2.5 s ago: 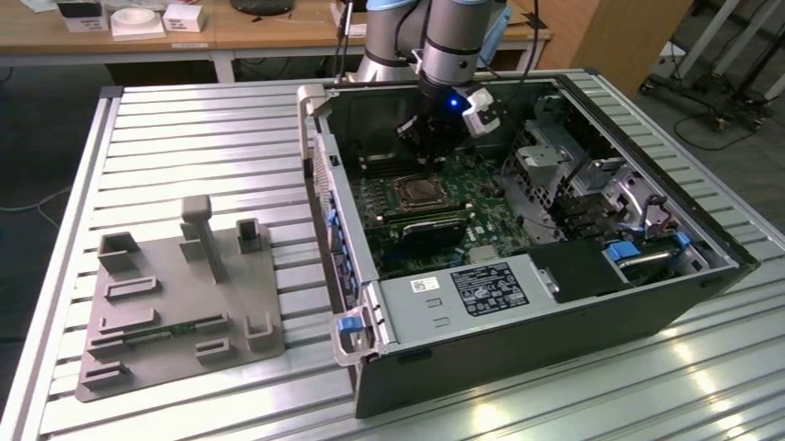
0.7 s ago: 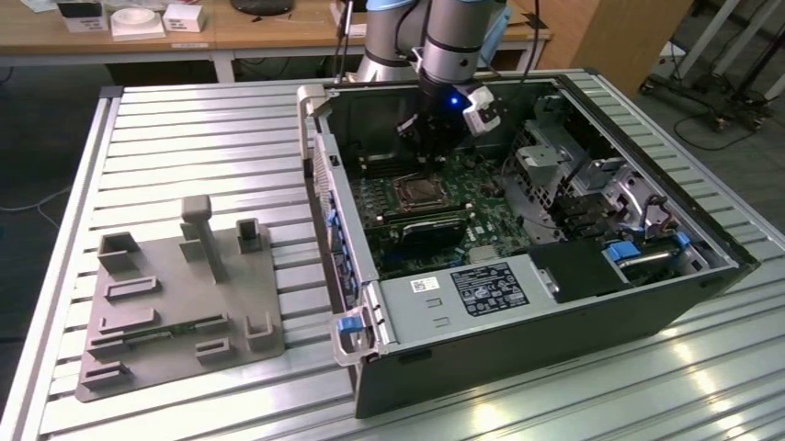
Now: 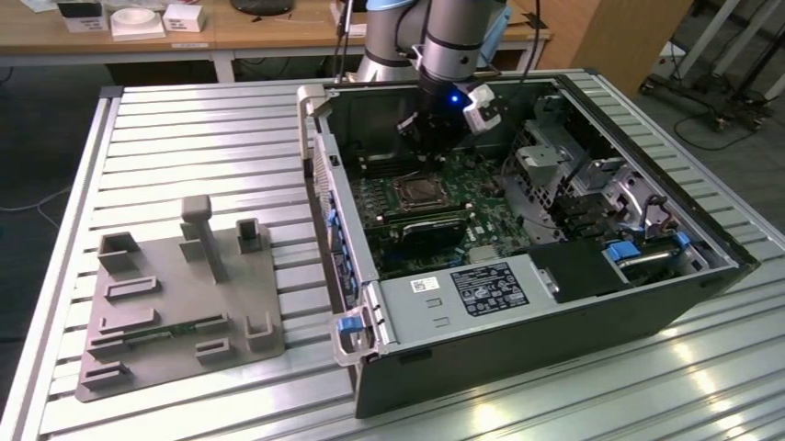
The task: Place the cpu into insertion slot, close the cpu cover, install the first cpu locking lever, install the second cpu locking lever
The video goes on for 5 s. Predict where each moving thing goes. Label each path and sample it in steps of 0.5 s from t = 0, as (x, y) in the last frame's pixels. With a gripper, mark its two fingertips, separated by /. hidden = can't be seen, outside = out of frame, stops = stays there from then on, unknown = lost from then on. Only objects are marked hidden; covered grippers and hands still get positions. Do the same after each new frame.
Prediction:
gripper: (425, 172)/(425, 172) (423, 171)/(423, 172) (418, 172)/(418, 172) (414, 173)/(414, 173) (410, 173)/(410, 173) stops

